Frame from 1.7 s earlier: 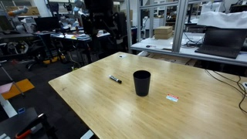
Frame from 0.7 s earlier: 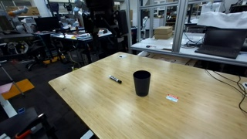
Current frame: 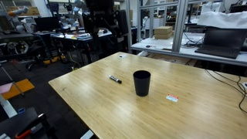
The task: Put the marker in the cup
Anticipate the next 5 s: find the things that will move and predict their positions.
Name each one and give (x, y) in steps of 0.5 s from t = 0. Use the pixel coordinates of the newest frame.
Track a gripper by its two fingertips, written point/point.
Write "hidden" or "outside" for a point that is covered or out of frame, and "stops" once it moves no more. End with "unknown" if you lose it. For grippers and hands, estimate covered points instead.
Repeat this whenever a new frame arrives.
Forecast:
gripper: (119, 49)/(99, 46) (115, 50)/(94, 49) (110, 51)/(89, 53) (108, 41)/(89, 45) (109, 41)/(90, 46) (102, 46)/(89, 51) (105, 54)/(97, 60) (108, 57)/(100, 61) (114, 64)/(105, 68) (116, 69)/(106, 73) (116, 71)/(107, 76)

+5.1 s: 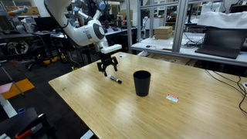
black and white marker: (115, 79) (115, 79) (115, 79) (116, 79) (120, 79) (122, 77) (117, 68) (118, 58) (127, 65) (130, 64) (129, 62)
gripper: (116, 71)/(107, 76) (115, 72)/(106, 77) (117, 75)/(108, 80) (117, 75)/(112, 78) (117, 76)/(116, 77) (120, 75)/(118, 76) (113, 66)/(110, 67) (114, 53)/(112, 54) (124, 61)/(121, 63) (125, 57)/(123, 59) (125, 54)/(122, 56)

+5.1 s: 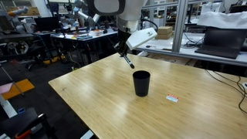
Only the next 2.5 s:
black and white marker: (129, 61) (130, 63) (140, 83) stops
gripper: (125, 55)/(123, 56) (127, 55)/(124, 57) (128, 73)/(121, 77) (127, 73)/(118, 79) (127, 73)/(118, 79) (133, 69)/(119, 78)

